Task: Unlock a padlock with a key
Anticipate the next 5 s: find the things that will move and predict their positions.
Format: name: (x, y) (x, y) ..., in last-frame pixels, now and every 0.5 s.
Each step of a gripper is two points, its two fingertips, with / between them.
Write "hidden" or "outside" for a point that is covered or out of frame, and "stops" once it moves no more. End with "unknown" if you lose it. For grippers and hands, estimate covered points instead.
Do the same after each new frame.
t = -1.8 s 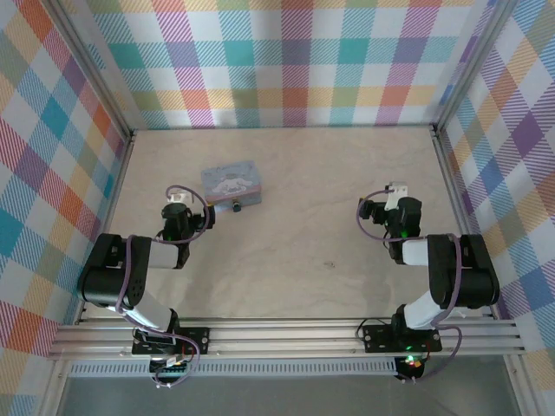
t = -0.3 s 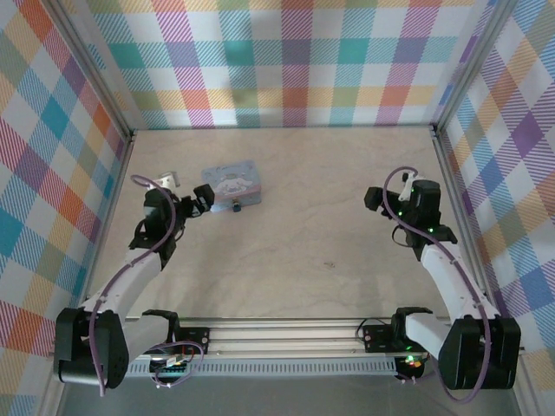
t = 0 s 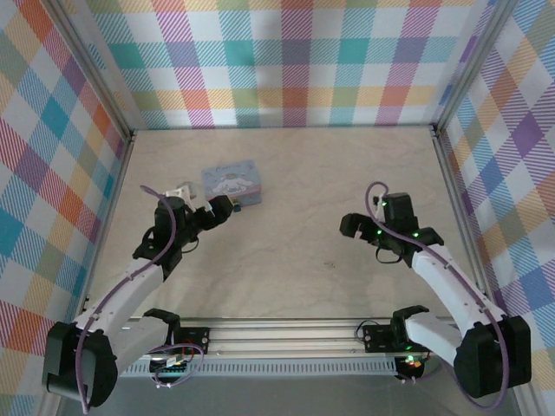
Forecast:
small metal key: (330, 264) (330, 264) (330, 264) (330, 264) (330, 264) (316, 253) (312, 226) (310, 220) (308, 222) (305, 225) (301, 228)
robot's left gripper: (204, 205)/(228, 197) (225, 213)/(247, 206) (225, 214)/(247, 207) (225, 214)/(247, 207) (225, 214)/(247, 207) (233, 213)/(254, 205) (268, 208)/(283, 203) (294, 211)/(306, 209) (303, 214)/(309, 213) (303, 213)/(304, 213) (296, 208)/(297, 209)
robot's right gripper: (347, 223)/(375, 229) (333, 255)/(354, 256) (332, 260)/(344, 259) (332, 261)/(339, 260) (333, 261)/(333, 260) (324, 252)/(324, 252) (318, 221)/(318, 221) (316, 218)/(316, 218) (312, 221)/(313, 221) (312, 220)/(314, 221) (307, 224)/(316, 221)

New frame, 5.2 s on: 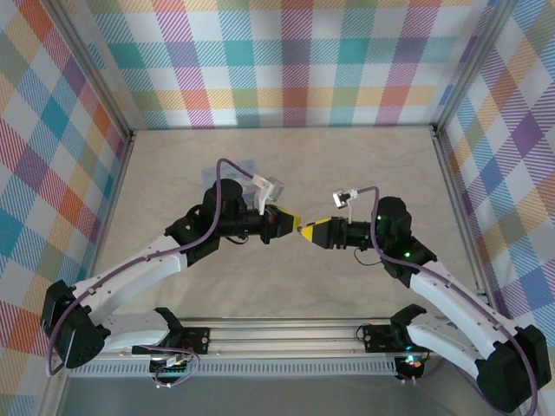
light blue tin box: (232, 185) (232, 185) (232, 185) (232, 185) (232, 185) (232, 185) (233, 188) (245, 199) (264, 212) (278, 218) (278, 218)
small teal padlock: hidden hidden hidden hidden (237, 206) (237, 206) (237, 209) (237, 218) hidden hidden (265, 237)
small metal key: (300, 229) (300, 229) (300, 230) (303, 230) (316, 234) (323, 237) (330, 237) (347, 233) (359, 228) (358, 229) (333, 228)
robot's left gripper: (299, 214)/(299, 214) (299, 217)/(299, 217) (299, 217)/(299, 217) (287, 204)/(296, 210) (254, 174)/(279, 177) (254, 171)/(279, 177) (256, 176)/(281, 184) (265, 200)/(291, 211) (284, 218)/(309, 231) (298, 222)/(323, 236) (250, 211)/(276, 217)
robot's right gripper: (303, 225)/(309, 221) (299, 229)/(302, 226) (297, 230)/(299, 229) (301, 229)/(301, 229) (319, 235)/(319, 235) (329, 238)/(329, 238) (333, 240)/(334, 240) (352, 236)/(353, 236) (365, 232)/(365, 232) (365, 232)/(365, 232) (339, 231)/(339, 231)

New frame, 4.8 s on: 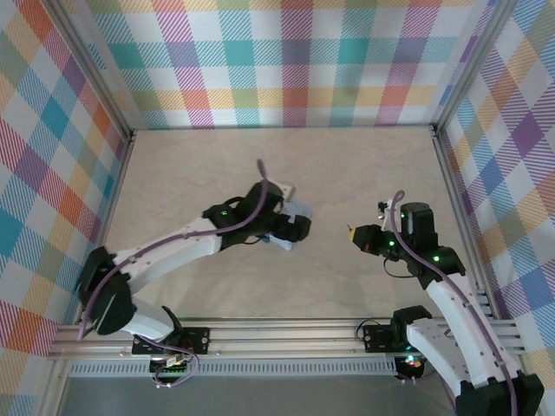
small metal key: (349, 228) (309, 228) (278, 209) (277, 211) (277, 211) (277, 211) (278, 211) (283, 219) (291, 234) (297, 245) (293, 245)
robot's left gripper: (278, 209)/(305, 220) (239, 225)/(261, 229) (248, 231)/(266, 237) (253, 229)/(270, 235) (257, 230)/(271, 235) (266, 232)/(275, 236) (269, 234)/(276, 237) (271, 234)/(276, 235) (278, 231)/(282, 230) stops
robot's right gripper: (354, 231)/(355, 231) (310, 230)/(311, 230) (279, 212)/(280, 212) (279, 215)/(279, 215) (279, 215)/(279, 215) (279, 214)/(279, 214) (279, 214)/(279, 214) (286, 215)/(286, 215) (298, 234)/(298, 234) (299, 246)/(299, 246) (294, 245)/(295, 245)

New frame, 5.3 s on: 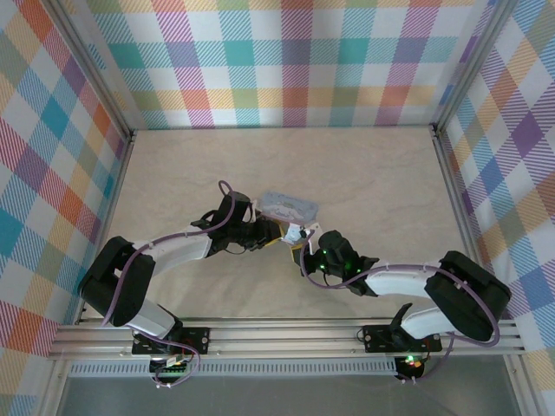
small metal key: (291, 245) (289, 244) (289, 244) (288, 242) (287, 239) (286, 235) (286, 234) stops
robot's right gripper: (294, 246)/(294, 246) (293, 244)/(293, 243) (292, 243)/(293, 242) (292, 242)/(292, 241) (291, 238)/(291, 238) (292, 233)/(293, 233) stops

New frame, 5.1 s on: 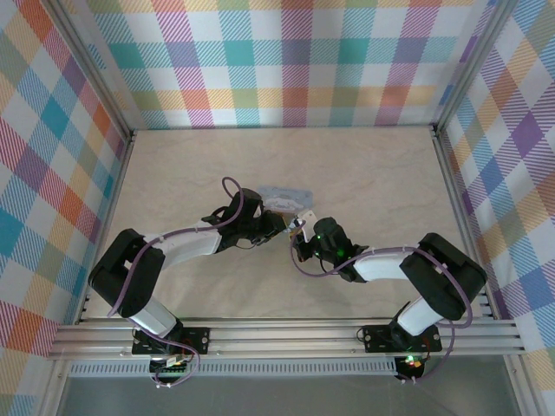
light blue tin box: (284, 211) (286, 211) (286, 211) (285, 210) (289, 211) (294, 214) (299, 216) (297, 219) (295, 221) stops
small metal key: (288, 231) (289, 231) (289, 231) hidden hidden hidden (299, 245) (298, 247) (297, 248) stops
robot's left gripper: (284, 226)/(287, 224) (284, 227)/(287, 225) (285, 227)/(288, 225) (284, 225)/(287, 223) (284, 224)/(287, 222) (292, 238)/(297, 235) (289, 244)/(301, 237) (273, 244)/(282, 236) (283, 246)/(290, 239) (285, 249)/(291, 242) (289, 248)/(292, 243)
robot's right gripper: (293, 230)/(293, 230) (293, 230)/(294, 230) (293, 230)/(293, 230) (290, 227)/(290, 226) (290, 226)/(290, 226) (299, 241)/(300, 241) (300, 243)/(300, 243) (297, 244)/(298, 244) (298, 250)/(298, 250) stops

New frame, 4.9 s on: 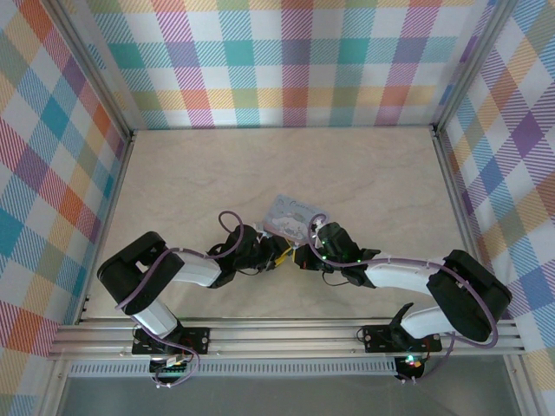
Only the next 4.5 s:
robot's right gripper: (295, 252)/(295, 252) (293, 250)/(293, 250) (292, 250)/(295, 251) (302, 244)/(316, 242) (302, 247)/(316, 228) (296, 263)/(302, 241) (296, 254)/(298, 246) (295, 249)/(296, 248) (295, 246)/(295, 246) (291, 245)/(291, 244)

